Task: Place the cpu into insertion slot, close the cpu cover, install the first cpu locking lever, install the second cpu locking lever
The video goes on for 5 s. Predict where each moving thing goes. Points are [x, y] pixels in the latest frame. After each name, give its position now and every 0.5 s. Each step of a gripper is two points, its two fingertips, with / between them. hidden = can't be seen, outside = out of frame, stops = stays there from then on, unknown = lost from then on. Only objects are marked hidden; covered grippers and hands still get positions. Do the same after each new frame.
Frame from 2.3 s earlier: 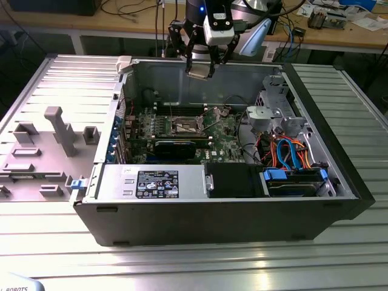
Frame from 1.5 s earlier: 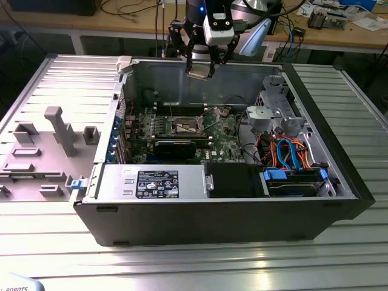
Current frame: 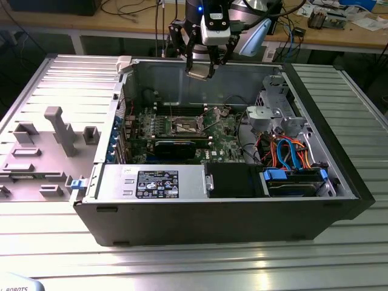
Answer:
gripper: [209, 76]/[191, 71] [209, 76]/[191, 71] [209, 76]/[191, 71] [209, 76]/[191, 71] [209, 78]/[191, 73] [209, 80]/[192, 74] [207, 82]/[189, 75] stops

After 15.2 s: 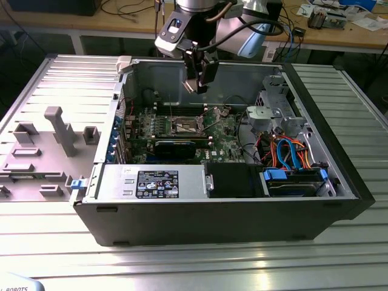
silver CPU chip: [195, 85] [195, 86] [195, 86] [195, 88] [195, 89] [195, 89] [195, 89] [195, 90] [195, 91] [195, 93] [195, 95]
gripper: [200, 92]/[192, 81] [200, 93]/[193, 81] [200, 93]/[194, 82] [199, 95]/[194, 83] [198, 96]/[194, 85] [198, 96]/[194, 85] [198, 96]/[194, 85] [198, 98]/[194, 86] [198, 102]/[194, 90] stops

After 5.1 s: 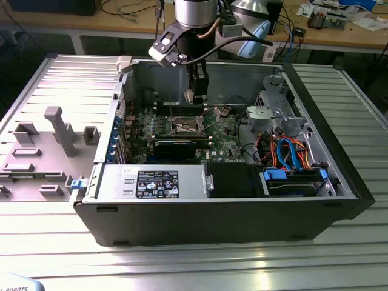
silver CPU chip: [195, 95] [194, 96] [194, 99] [192, 101] [192, 104] [191, 105] [191, 106] [191, 108] [190, 111] [189, 113] [189, 115]
gripper: [197, 103]/[194, 91] [197, 103]/[194, 91] [197, 107]/[194, 95] [194, 109]/[191, 97] [194, 112]/[191, 100] [193, 114]/[191, 102] [193, 114]/[191, 103] [193, 116]/[191, 105] [191, 119]/[190, 107] [190, 121]/[189, 109] [190, 122]/[189, 111]

